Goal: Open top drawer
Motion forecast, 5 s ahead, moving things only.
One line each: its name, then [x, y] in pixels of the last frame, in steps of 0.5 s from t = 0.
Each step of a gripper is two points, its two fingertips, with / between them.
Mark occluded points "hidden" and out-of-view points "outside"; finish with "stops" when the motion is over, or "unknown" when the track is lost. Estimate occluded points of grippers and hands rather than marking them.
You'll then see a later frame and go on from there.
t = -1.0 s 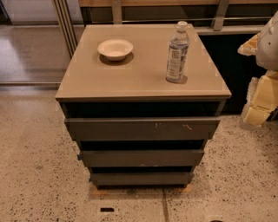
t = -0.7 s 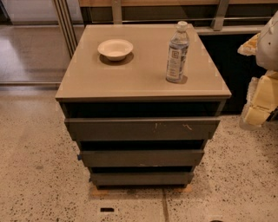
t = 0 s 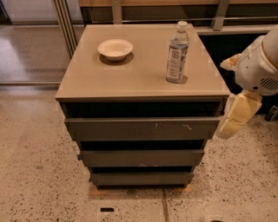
robot gripper: [221, 65]/[222, 136] [196, 84]/[194, 146] [182, 101]/[182, 156] [175, 111]/[177, 162] [175, 111]/[177, 163] [174, 112]/[177, 163] [174, 110]/[177, 161] [170, 111]/[174, 158] [166, 111]/[170, 155] [166, 115]/[171, 159] [166, 120]/[173, 165]

